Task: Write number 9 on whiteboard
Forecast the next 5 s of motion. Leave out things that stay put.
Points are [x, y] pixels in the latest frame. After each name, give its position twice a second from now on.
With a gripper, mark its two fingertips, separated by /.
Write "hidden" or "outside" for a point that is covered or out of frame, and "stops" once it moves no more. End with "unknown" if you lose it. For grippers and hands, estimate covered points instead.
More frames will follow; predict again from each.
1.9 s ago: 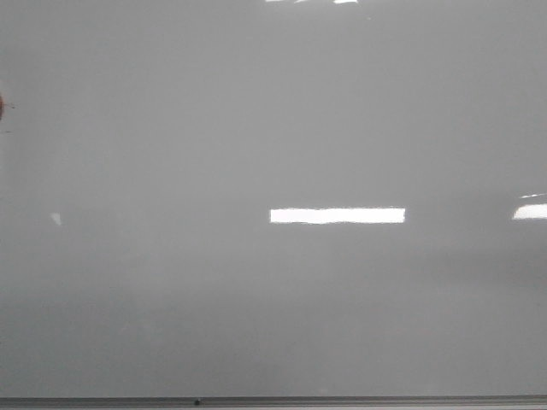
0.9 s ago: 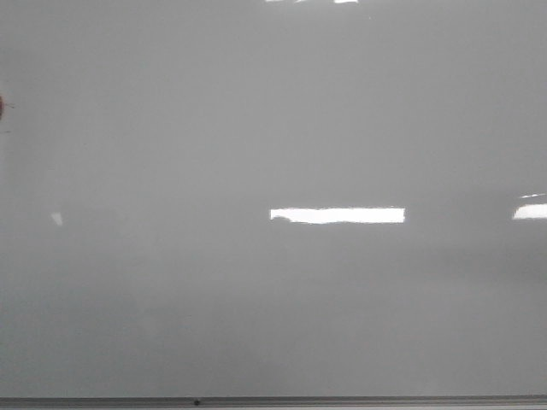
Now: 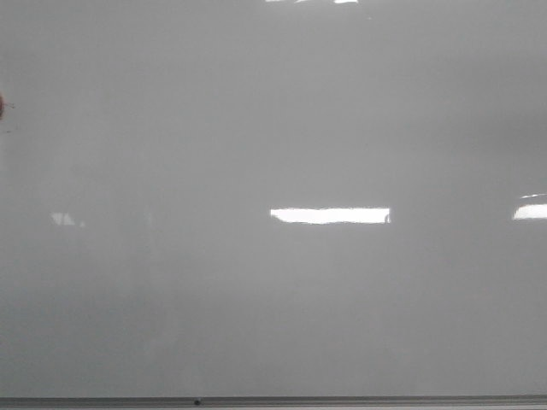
marker with taped red magnet: [1, 107] [1, 107] [1, 107] [1, 107] [1, 107] [1, 102] [1, 70] [20, 46] [160, 67] [222, 84] [268, 80]
left gripper: outside outside outside outside outside [0, 139]/[3, 91] outside outside [113, 146]/[114, 97] [163, 176]/[168, 120] [139, 140]/[150, 91]
right gripper: outside outside outside outside outside outside outside outside [533, 120]/[535, 68] [418, 103]/[386, 62] [399, 82]/[356, 46]

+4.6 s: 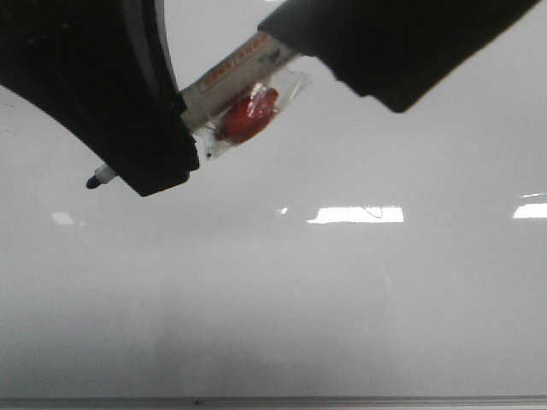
marker with taped red magnet: [229, 87] [281, 78] [332, 69] [363, 59] [363, 48] [362, 36] [363, 57] [370, 61] [346, 174] [393, 71] [400, 65]
left gripper: [169, 181]/[175, 124] [129, 127]/[142, 81] [89, 74]/[109, 38] [64, 41]/[89, 12] outside outside outside outside outside [65, 20]/[79, 3] [344, 132]/[351, 76]
right gripper: [380, 98]/[338, 60] [405, 77]/[362, 42] [429, 56]/[387, 24] [436, 41]/[398, 12] [415, 36]/[388, 11] [393, 32]/[379, 10] [390, 64]/[377, 45] [399, 73]/[386, 52] [378, 196]/[369, 173] [476, 80]/[456, 40] [491, 68]/[466, 27]

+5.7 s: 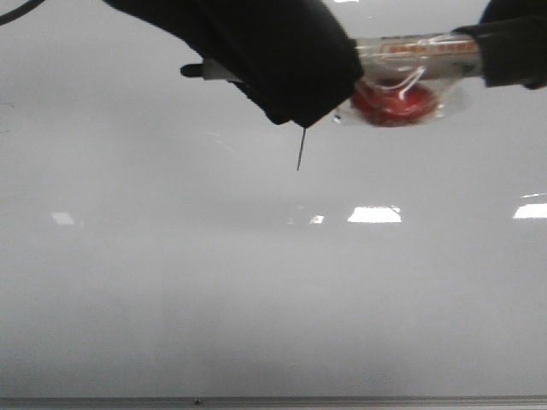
marker with taped red magnet: [386, 66] hidden hidden hidden hidden [1, 85] stops

